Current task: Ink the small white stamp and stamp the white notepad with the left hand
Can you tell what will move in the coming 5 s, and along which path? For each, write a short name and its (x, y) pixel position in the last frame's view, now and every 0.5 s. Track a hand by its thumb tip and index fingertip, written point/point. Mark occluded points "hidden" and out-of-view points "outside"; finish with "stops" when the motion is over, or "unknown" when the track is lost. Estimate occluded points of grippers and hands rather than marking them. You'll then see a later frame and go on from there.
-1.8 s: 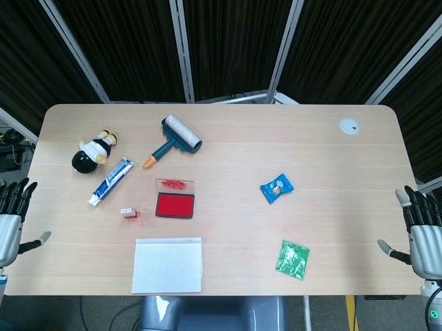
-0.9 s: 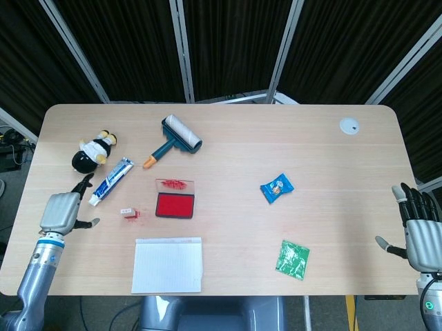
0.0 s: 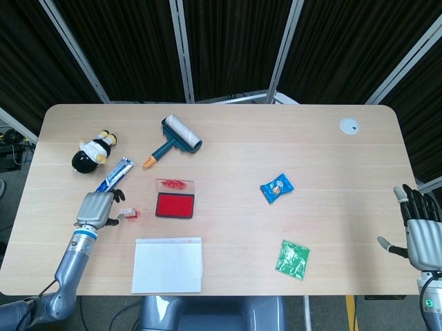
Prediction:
small white stamp: (129, 213) (129, 213) (129, 213) (129, 213) (133, 210) (151, 201) (164, 201) stops
left hand: (123, 215)/(124, 199) (128, 216)/(128, 204) (129, 215)/(128, 205) (130, 213)/(128, 206) (134, 209)/(132, 203) (150, 202)/(151, 195) (164, 203)/(166, 195) (168, 205)/(169, 197) stops
right hand: (378, 238)/(396, 188) (378, 238)/(396, 188) (379, 237)/(397, 188) (380, 237)/(398, 187) (381, 237)/(398, 187) (381, 235)/(400, 186) (384, 234)/(404, 184) stops

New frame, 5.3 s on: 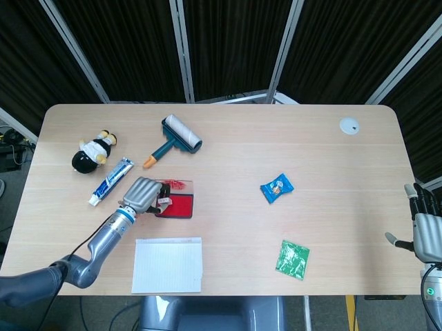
small white stamp: (164, 202) (175, 221) (184, 247) (186, 248) (185, 249) (185, 249) (185, 248) (182, 239) (167, 223) (148, 220) (146, 223)
left hand: (166, 204)/(166, 197) (175, 223)/(176, 216) (184, 249)/(186, 242) (187, 250)/(189, 243) (187, 251)/(189, 244) (187, 251)/(189, 244) (187, 251)/(189, 244) (182, 242)/(184, 234) (166, 226)/(168, 218) (149, 222)/(150, 214) (147, 225)/(148, 218)

